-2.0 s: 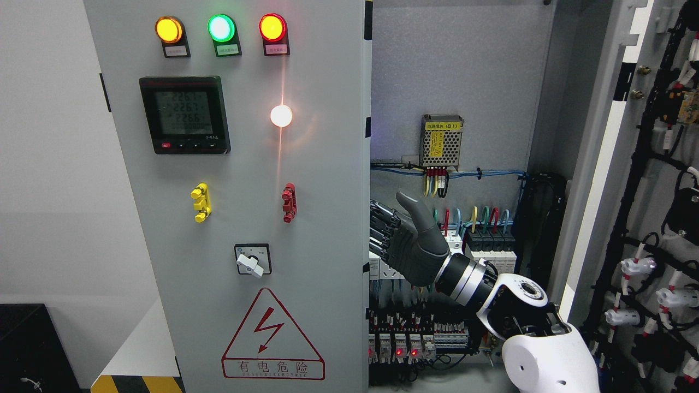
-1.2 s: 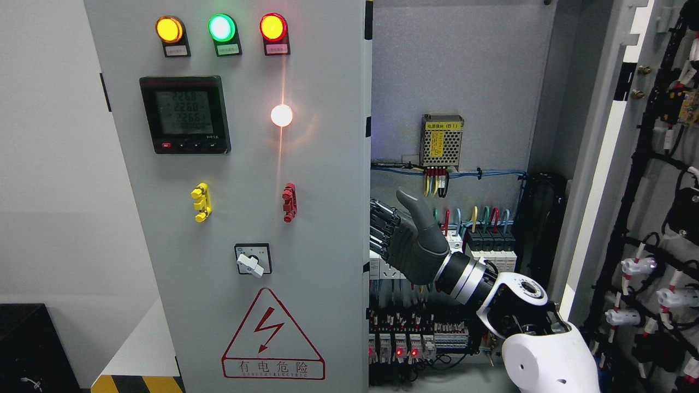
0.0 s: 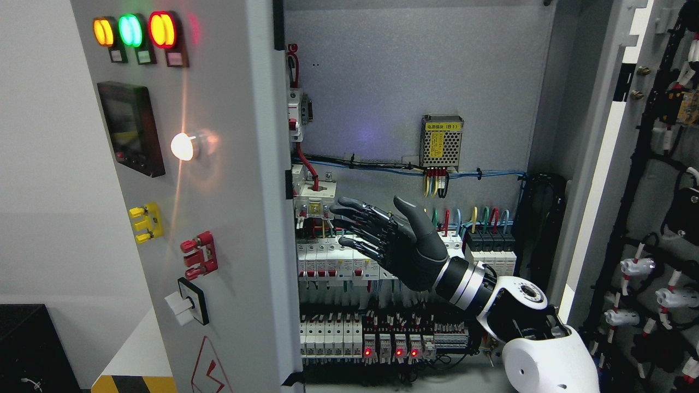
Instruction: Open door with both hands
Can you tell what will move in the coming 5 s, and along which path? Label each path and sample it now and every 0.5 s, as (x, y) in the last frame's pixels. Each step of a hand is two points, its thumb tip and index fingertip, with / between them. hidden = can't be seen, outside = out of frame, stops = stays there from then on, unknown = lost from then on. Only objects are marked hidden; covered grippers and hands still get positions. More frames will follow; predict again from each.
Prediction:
grey cabinet door with indicator lights, meter and warning sign: (203, 194) (144, 194) (120, 194) (111, 194) (110, 194) (110, 194) (98, 196) (74, 202) (68, 203) (62, 203) (62, 203)
right robot hand: (394, 199)/(337, 200) (379, 234)/(320, 235) (355, 294)/(294, 295) (325, 345)/(266, 346) outside outside outside outside outside outside outside

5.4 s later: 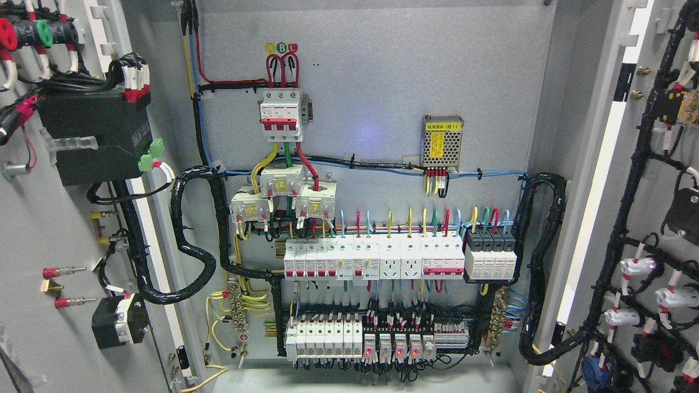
right robot hand: outside (341, 392)/(293, 374) (402, 392)/(361, 374) outside outside outside outside outside outside (606, 368)/(583, 361) (622, 363)/(598, 352)

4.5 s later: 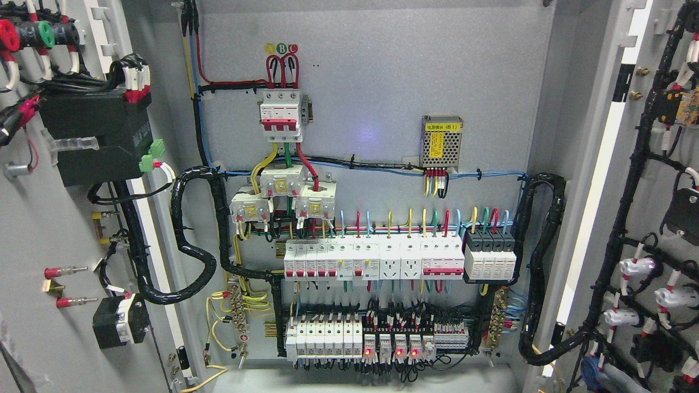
grey cabinet door with indicator lights, meter and warning sign: (61, 203) (61, 203) (61, 203) (61, 203) (60, 206) (59, 210) (58, 211) stops
right robot hand: (606, 368)/(583, 361) (622, 363)/(598, 352) (635, 355)/(619, 353) (648, 347)/(643, 361) (660, 378)/(656, 390) outside outside outside outside outside outside
left robot hand: outside outside outside (153, 392)/(182, 380) (114, 392)/(145, 376) (72, 392)/(105, 373) (32, 388)/(52, 366) (0, 385)/(10, 361) outside outside outside

